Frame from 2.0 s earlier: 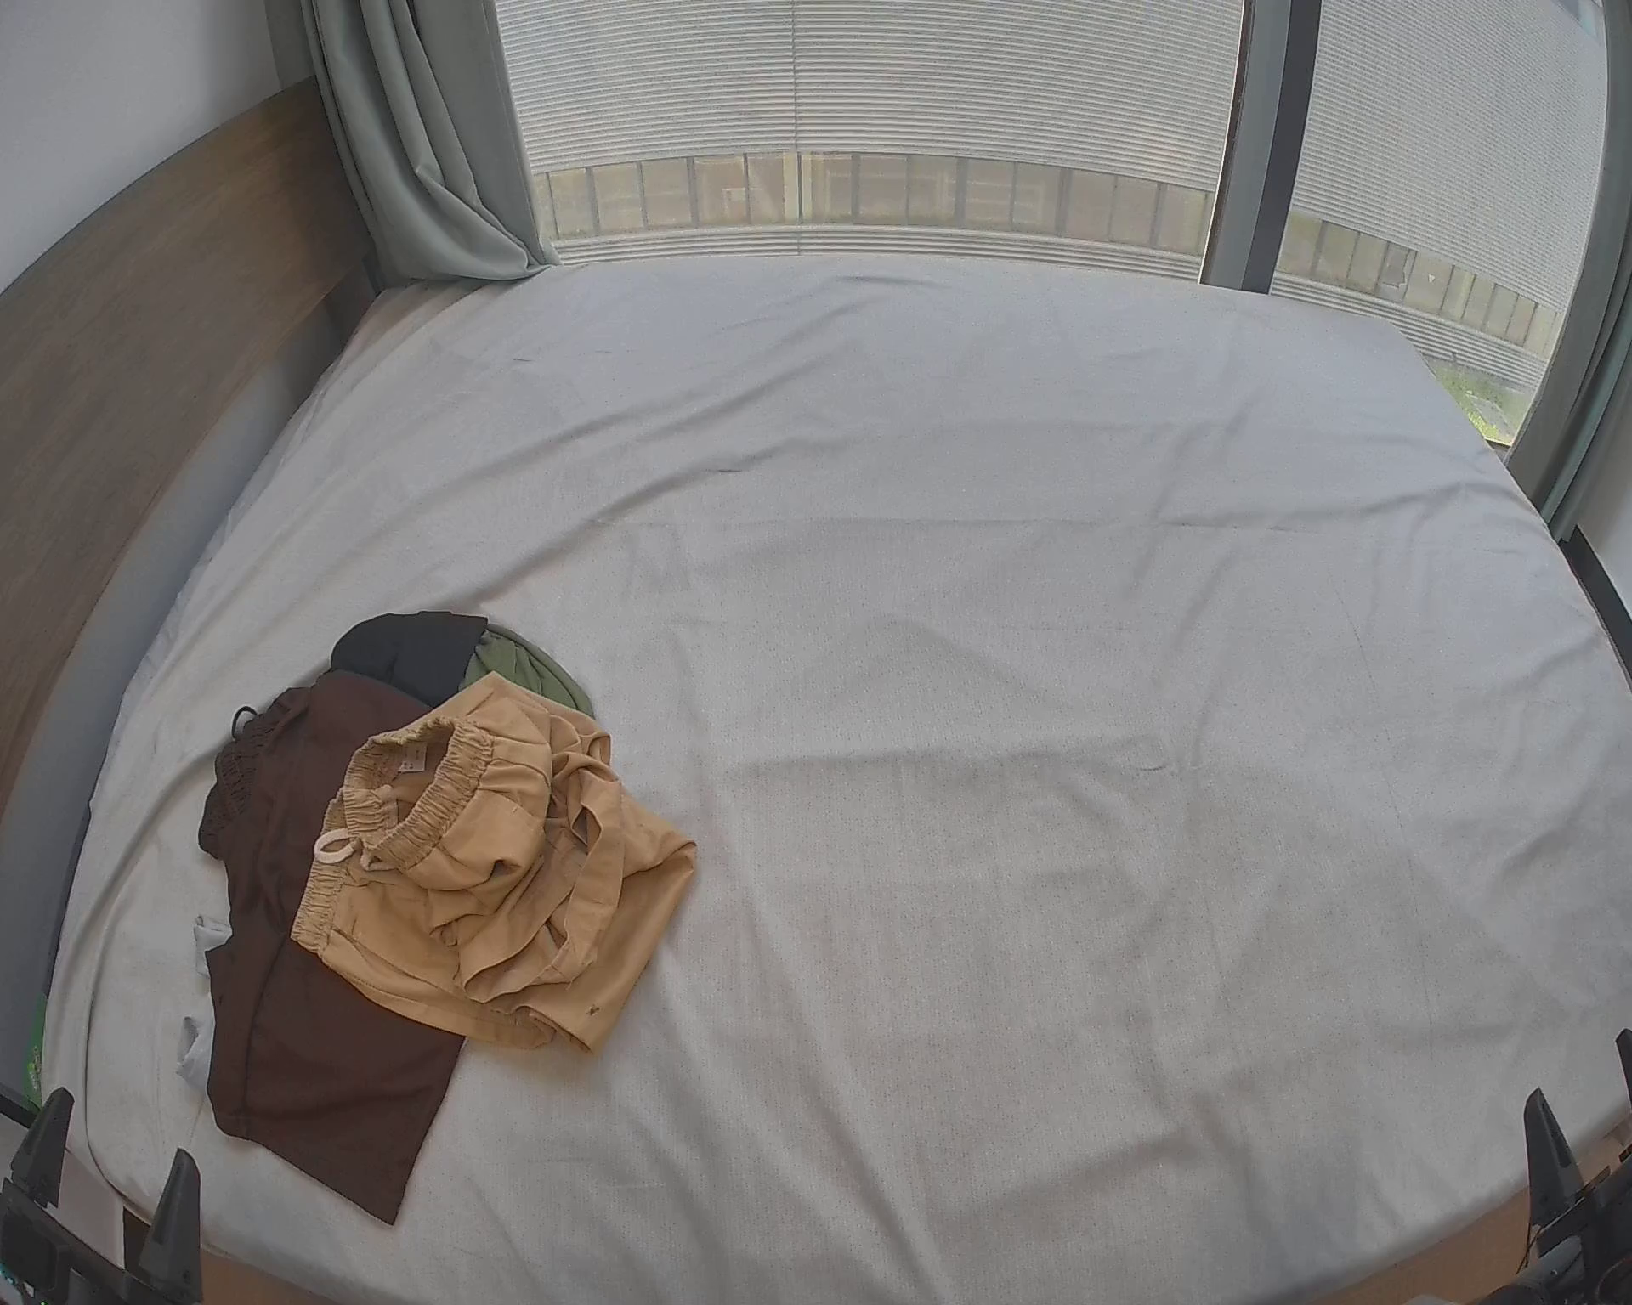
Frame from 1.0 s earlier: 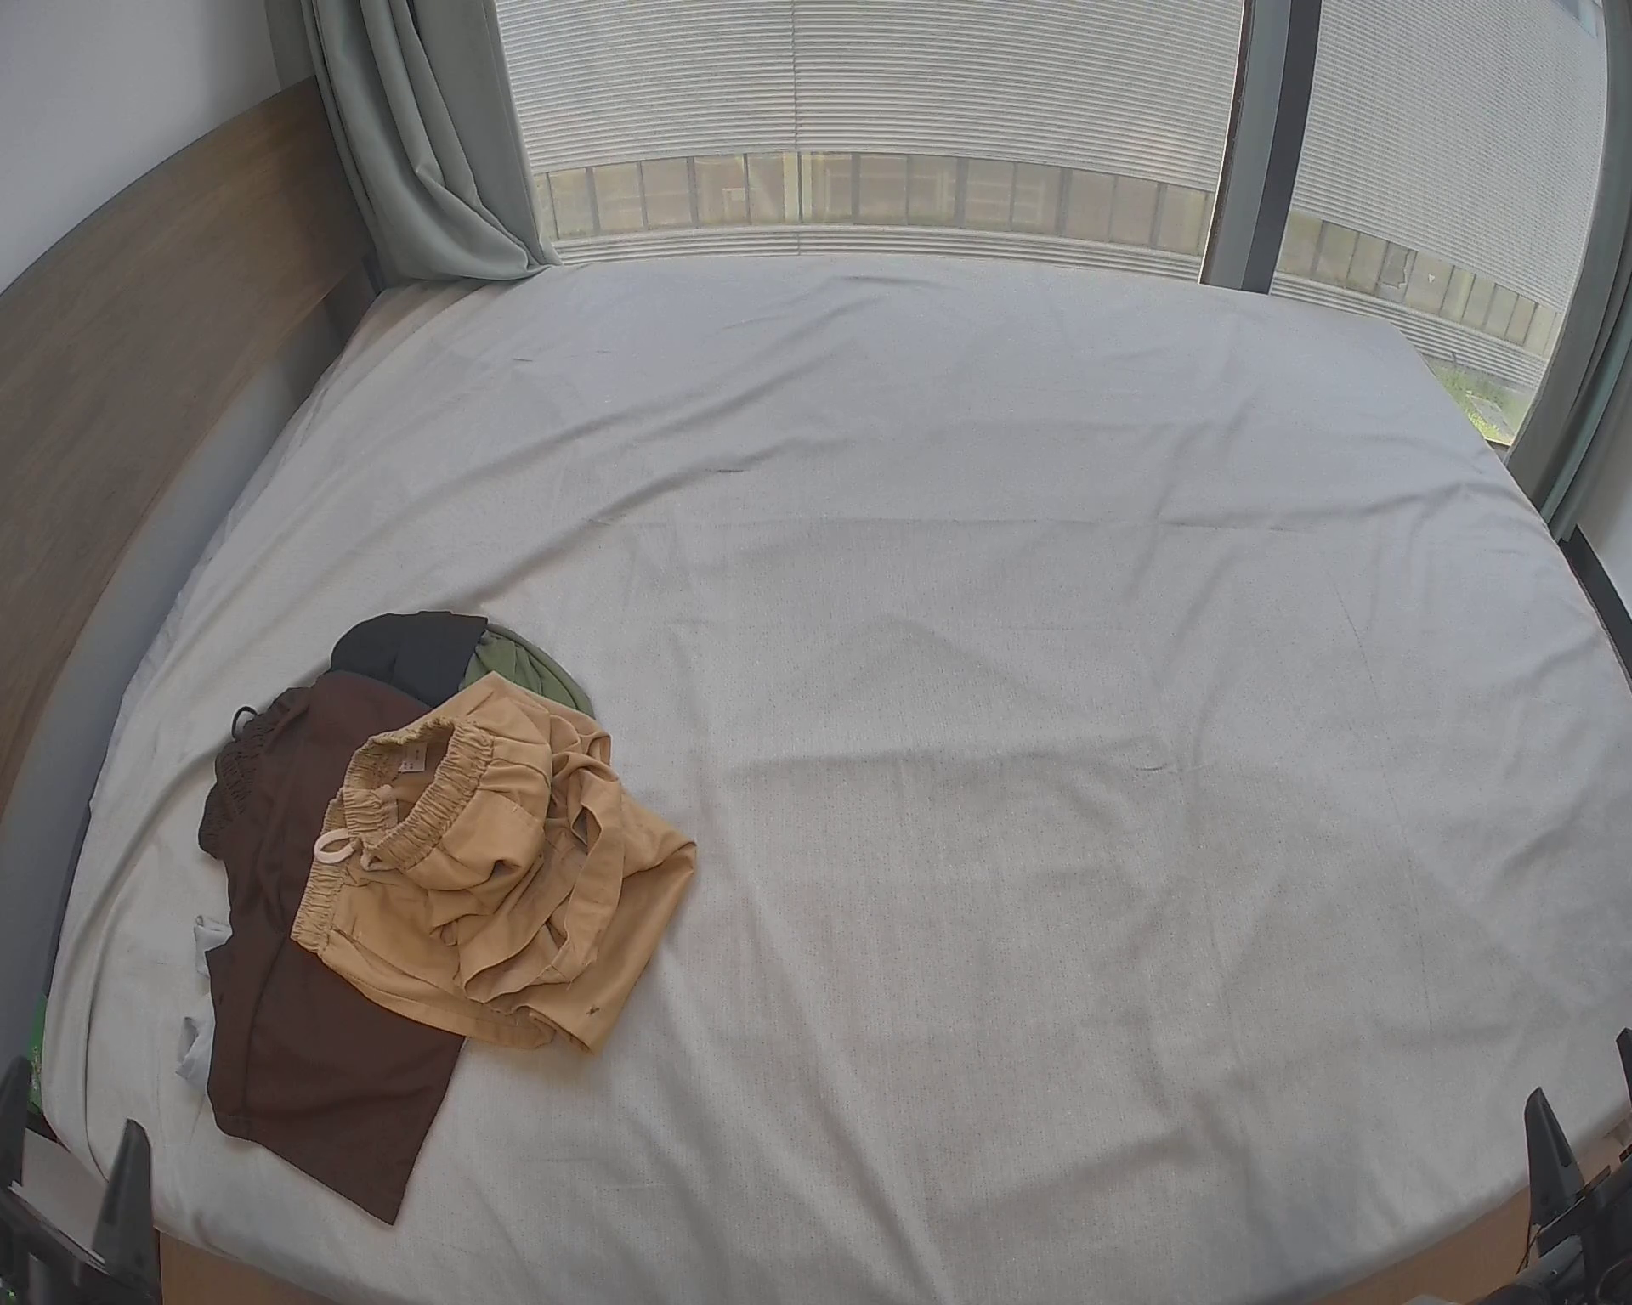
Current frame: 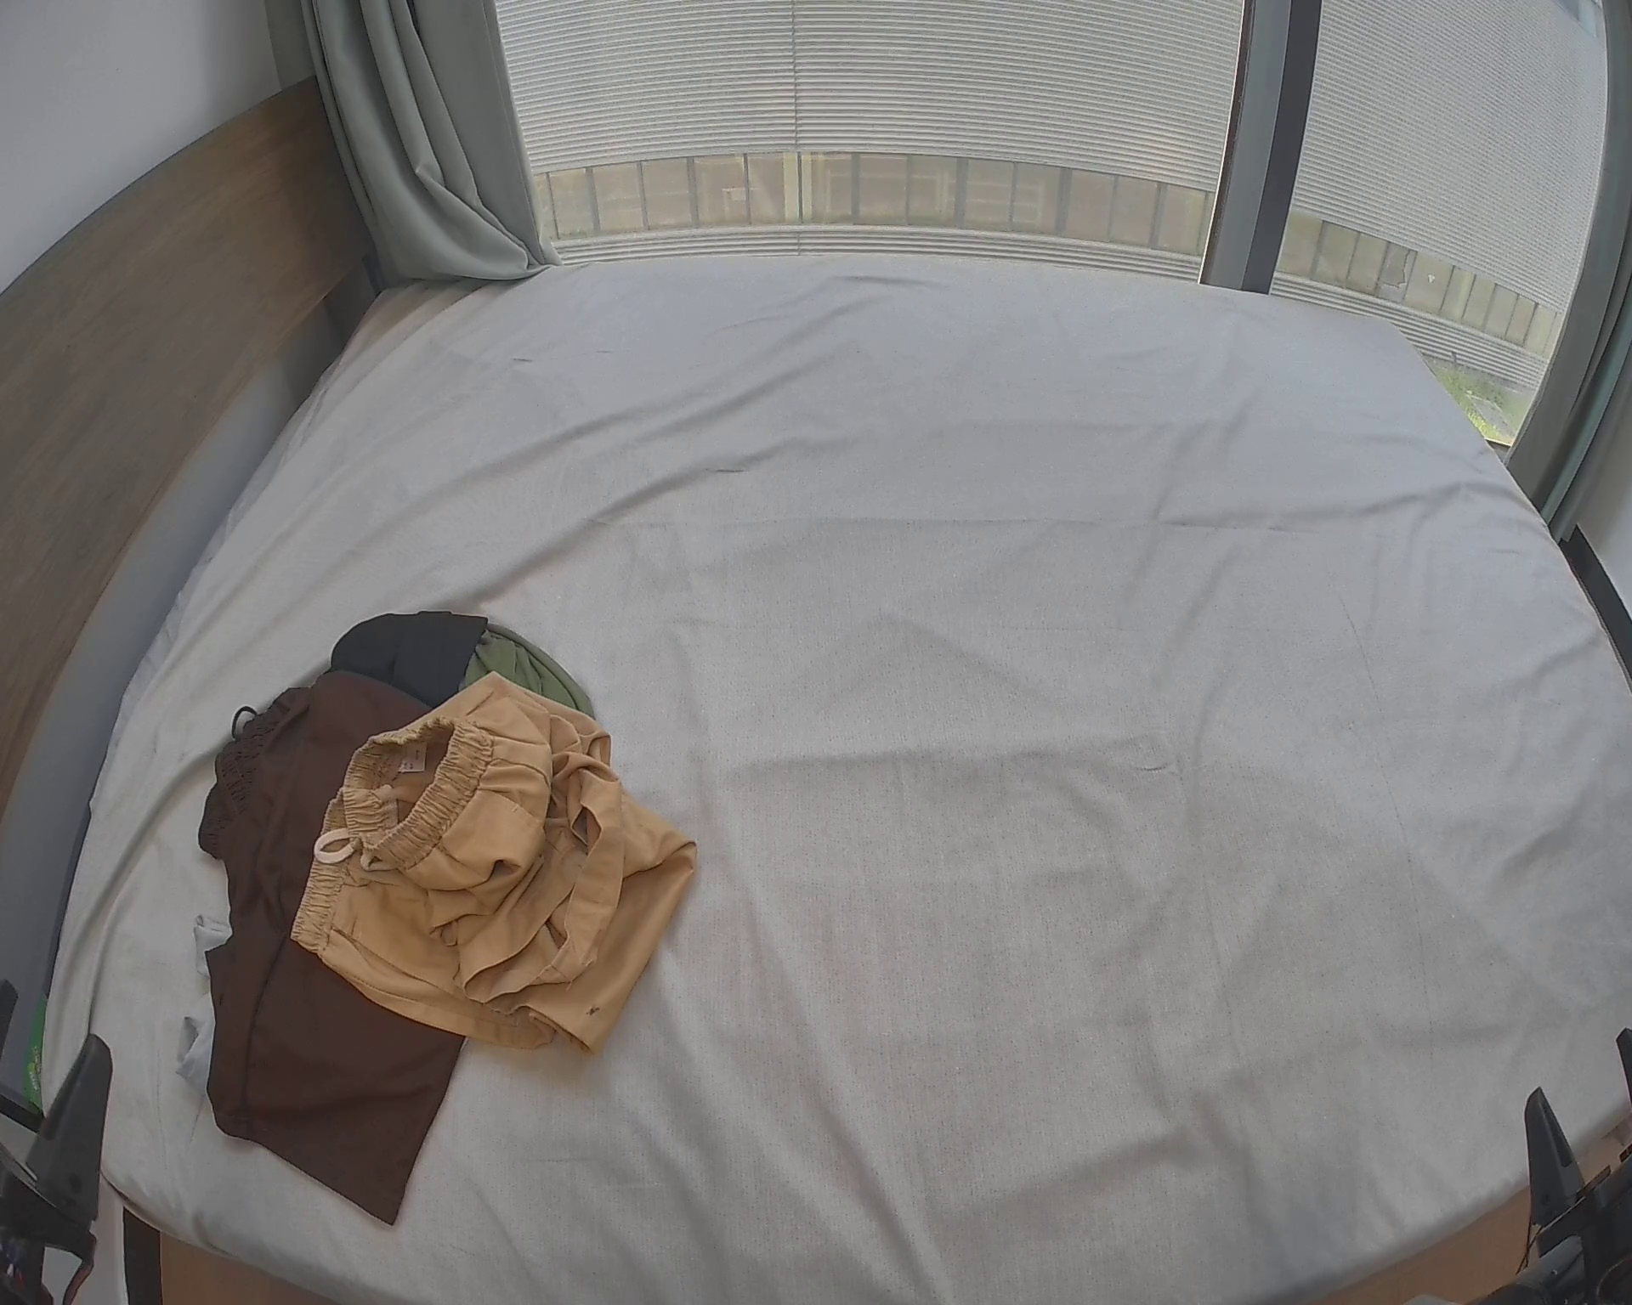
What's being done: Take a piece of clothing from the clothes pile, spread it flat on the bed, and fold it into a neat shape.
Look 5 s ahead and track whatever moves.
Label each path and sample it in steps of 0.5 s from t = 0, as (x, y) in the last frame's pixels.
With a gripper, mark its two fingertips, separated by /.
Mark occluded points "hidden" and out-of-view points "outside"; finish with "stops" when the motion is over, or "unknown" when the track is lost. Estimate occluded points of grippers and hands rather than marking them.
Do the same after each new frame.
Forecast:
robot's left gripper: (14, 986)/(99, 1040) (68, 921)/(146, 957) (131, 860)/(212, 889) (191, 793)/(275, 806) (261, 757)/(341, 750) (324, 732)/(406, 724) (372, 736)/(454, 728) (422, 736)/(502, 731) (469, 764)/(550, 763) (487, 773)/(552, 774) (519, 777)/(523, 777)

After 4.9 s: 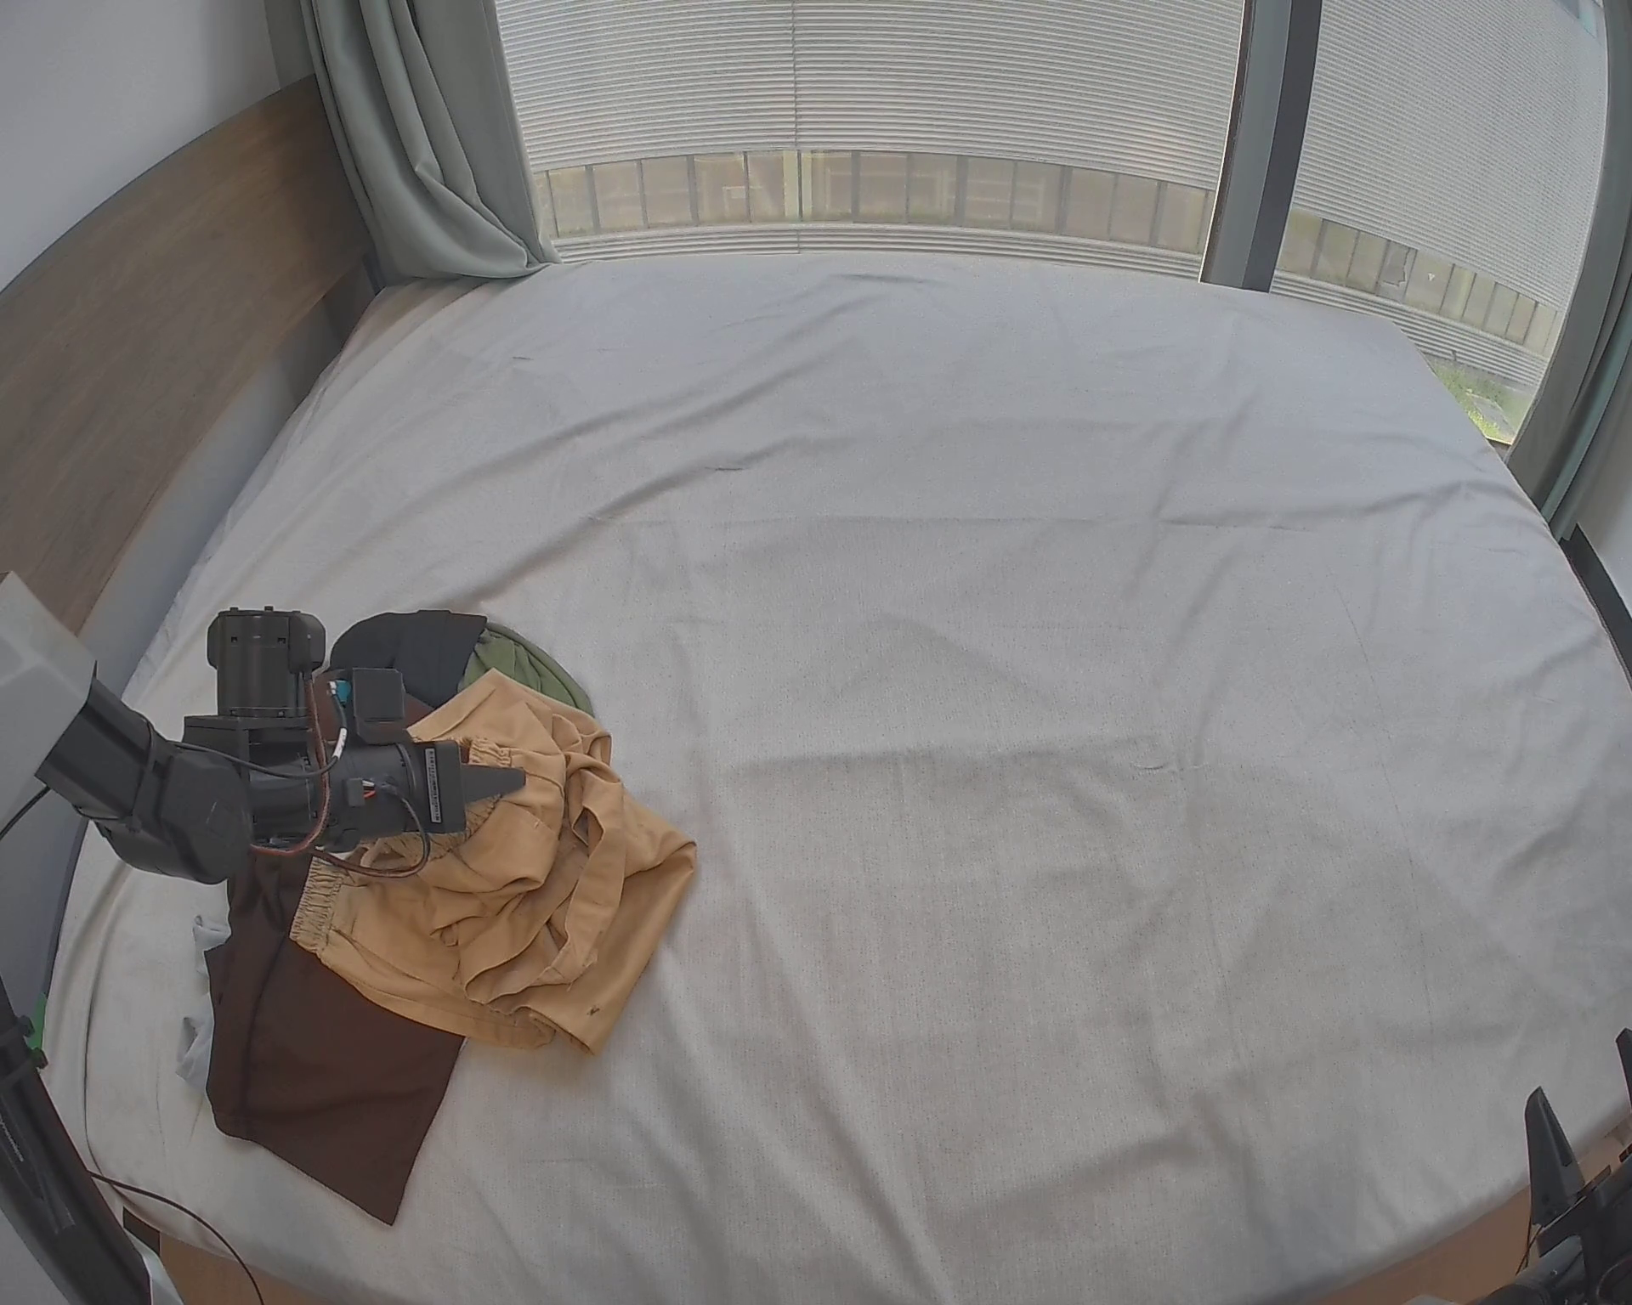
tan drawstring shorts: (492, 872) (497, 867) (497, 862) (500, 862) (506, 859) (567, 832) (592, 826) (637, 810) (679, 804) (731, 830) (854, 858)
robot's left gripper: (521, 780)/(525, 780) (499, 735)/(503, 733) (479, 692)/(483, 690) (475, 712)/(479, 710) (489, 676)/(492, 671) (538, 577)/(540, 570) (562, 585)/(565, 578) (601, 537)/(604, 529) (660, 517)/(663, 508) (825, 562)/(828, 553) (1015, 640)/(1020, 632)

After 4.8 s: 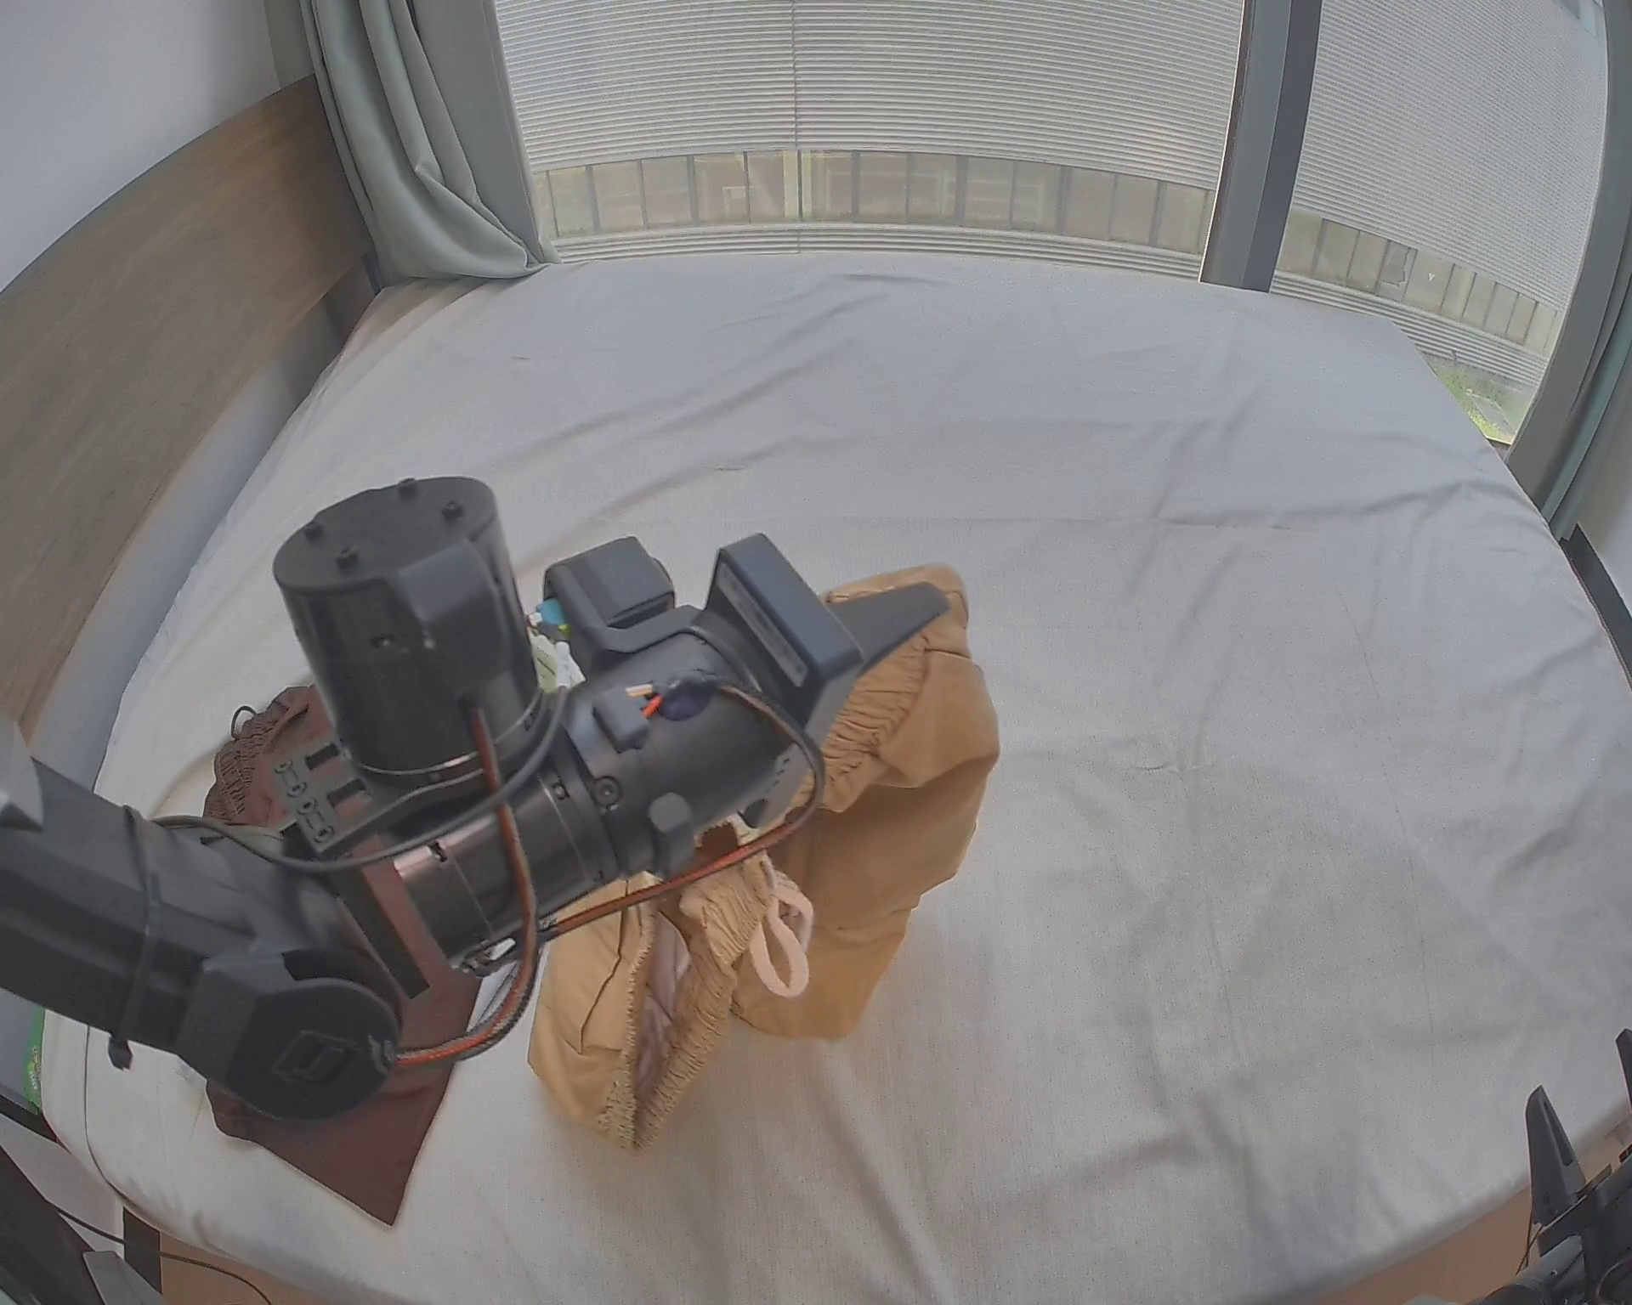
tan drawstring shorts: (768, 854) (983, 864) (1173, 808) (1071, 858) (971, 948) (933, 952) (895, 945) (875, 943) stops
robot's left gripper: (932, 613)/(938, 605) (1155, 585)/(1160, 574) (1316, 197)/(1316, 181) (1135, 542)/(1140, 531) (867, 851)/(873, 849) (694, 839)/(699, 840) (552, 849)/(557, 854) (533, 847)/(537, 851) (551, 857)/(555, 861) stops
robot's right gripper: (1539, 1090)/(1622, 1034) (1539, 1090)/(1622, 1034) (1539, 1090)/(1622, 1034) (1539, 1090)/(1622, 1034) (1538, 1090)/(1622, 1034) (1538, 1091)/(1622, 1033) (1537, 1091)/(1623, 1033) (1537, 1092)/(1622, 1033) (1540, 1088)/(1624, 1032) outside (1577, 868)/outside

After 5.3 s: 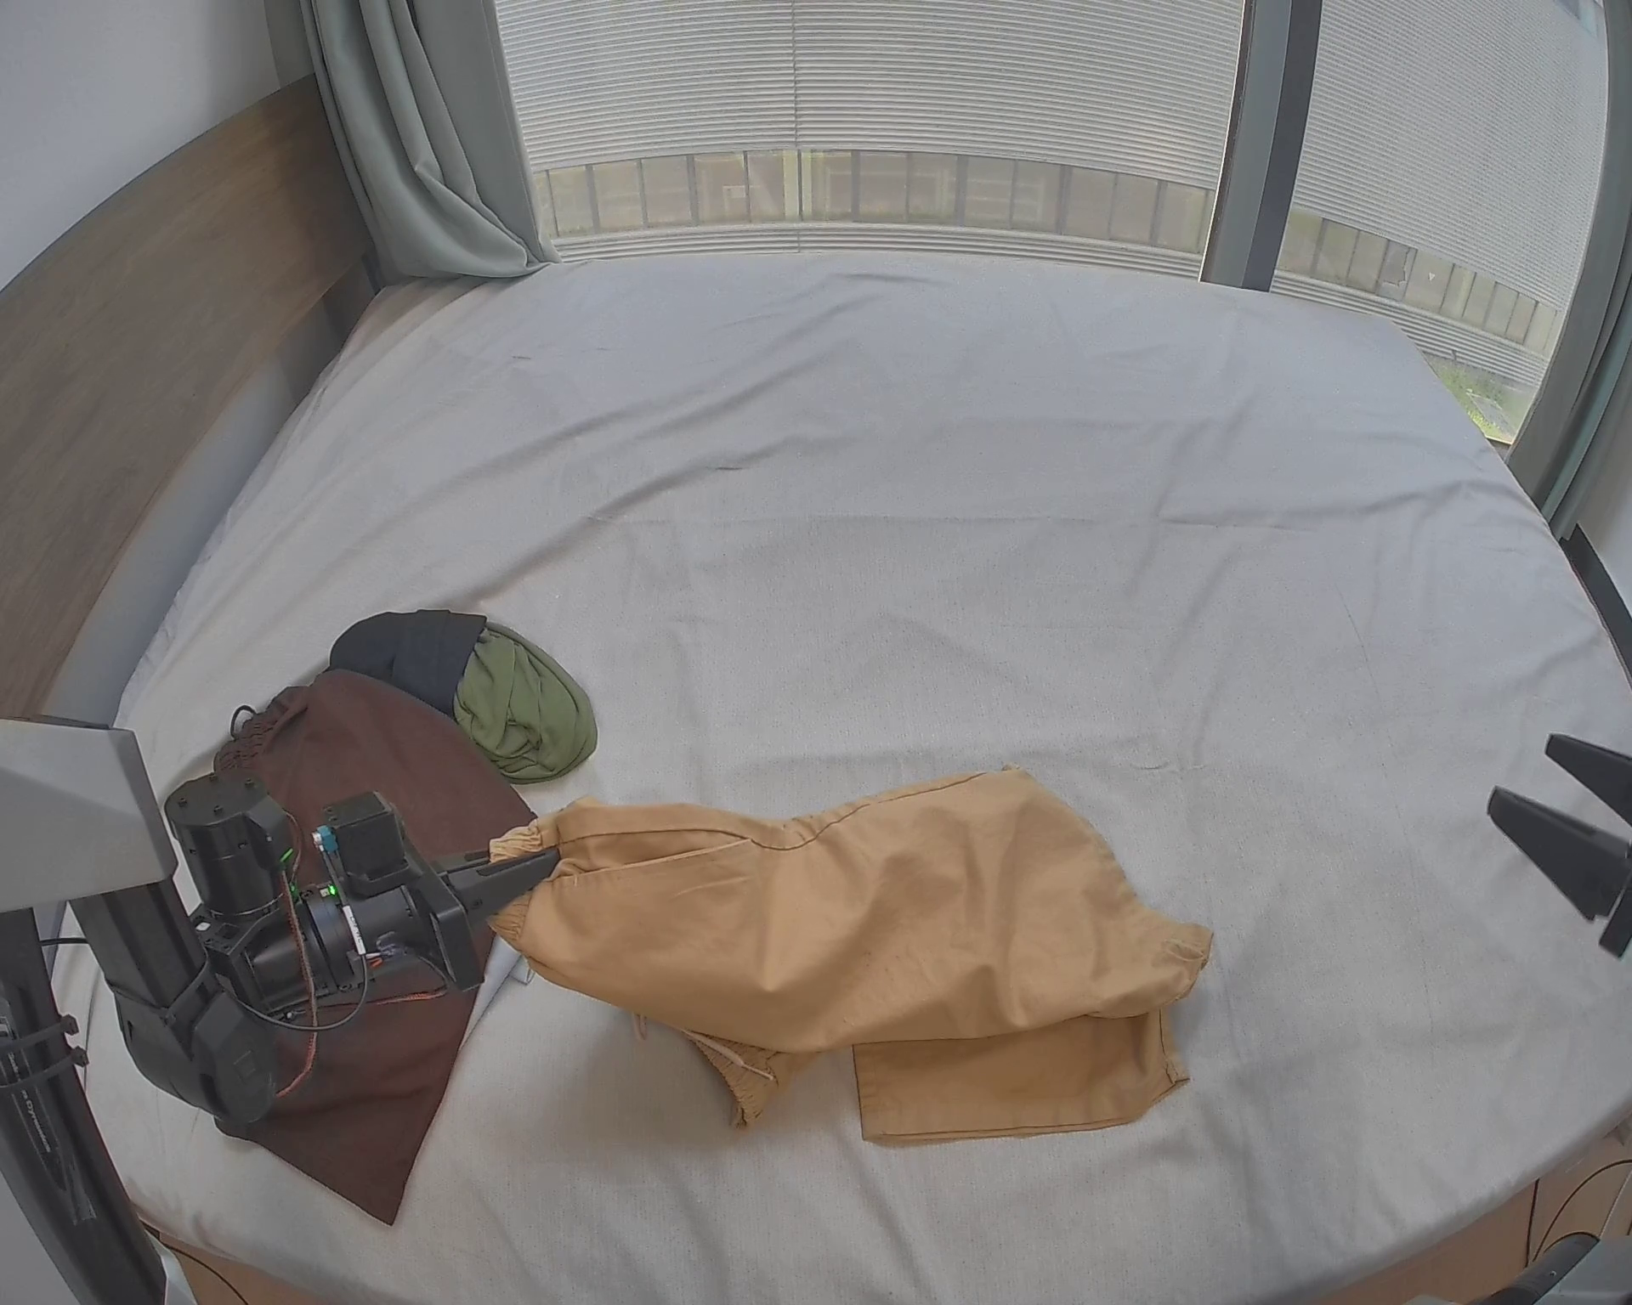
robot's right gripper: (1499, 790)/(1553, 736) (1363, 673)/(1412, 689) (1265, 742)/(1328, 761) (1231, 790)/(1296, 814) (1205, 831)/(1272, 856) (1178, 893)/(1247, 916) (1151, 913)/(1213, 929) (1169, 969)/(1173, 969) (1169, 1093)/(1173, 1092) (1147, 1136)/(1156, 1132) (1124, 1018)/(1202, 992)

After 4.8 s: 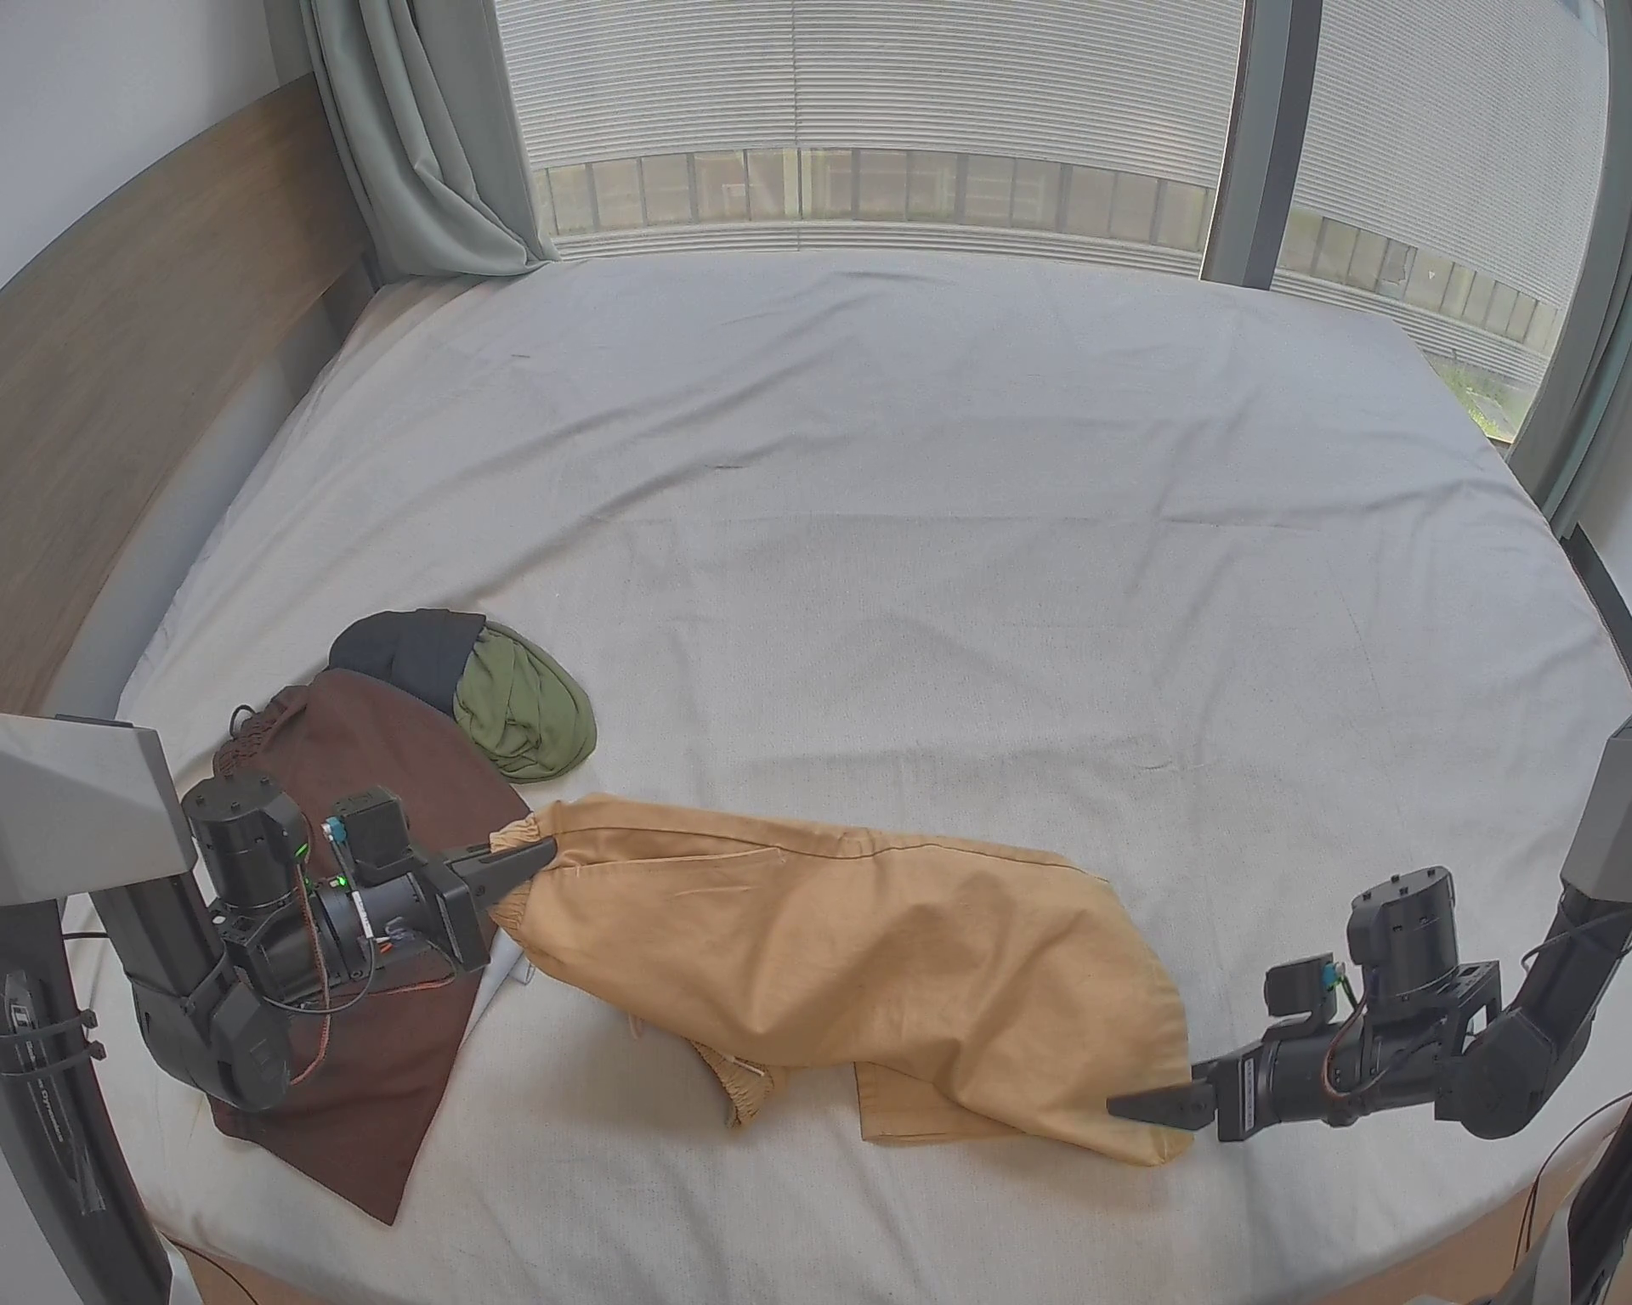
robot's right gripper: (1110, 1100)/(1189, 1067) (1124, 981)/(1202, 965) (1097, 946)/(1169, 957) (1071, 934)/(1136, 950) (1102, 897)/(1150, 906) (1117, 864)/(1162, 875) (1102, 876)/(1135, 885) (1107, 966)/(1109, 966) (1086, 1117)/(1089, 1115) (1060, 1125)/(1103, 1096) (1071, 1017)/(1127, 998)

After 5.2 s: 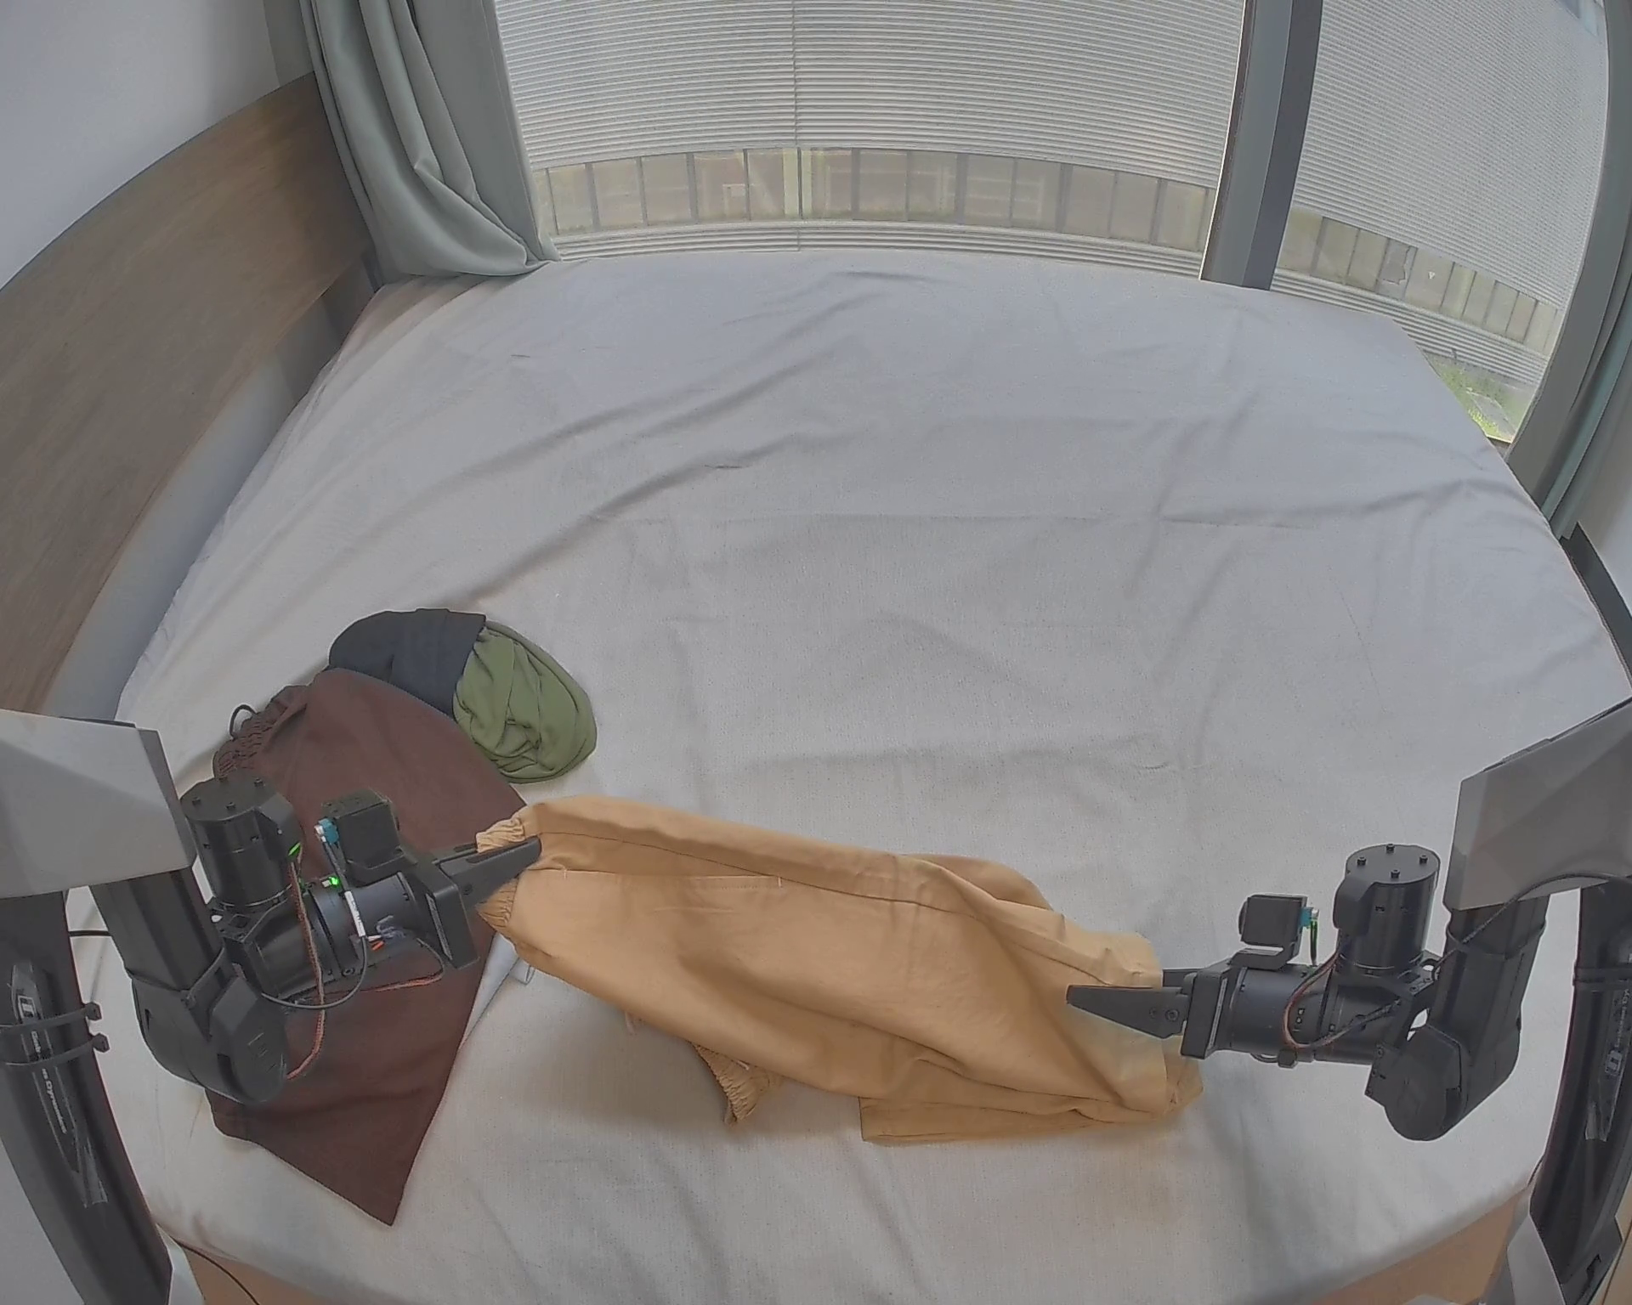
tan drawstring shorts: (841, 971) (841, 971) (841, 971) (843, 971) (851, 968) (860, 965) (868, 948) (871, 909) (870, 867) (880, 841) (885, 826)
robot's left gripper: (534, 844)/(538, 847) (533, 844)/(537, 847) (533, 844)/(537, 847) (534, 845)/(538, 847) (534, 845)/(538, 847) (533, 840)/(538, 843) (542, 805)/(546, 807) (533, 718)/(537, 719) (509, 656)/(513, 657) stops
robot's right gripper: (1072, 990)/(1127, 973) (1074, 986)/(1122, 971) (1067, 1004)/(1111, 986) (1053, 1005)/(1097, 988) (1089, 978)/(1091, 977) (1121, 914)/(1122, 914) (1137, 864)/(1138, 864) (1167, 792)/(1168, 792) (1180, 752)/(1181, 752) (1215, 671)/(1216, 671) (1245, 631)/(1245, 632)

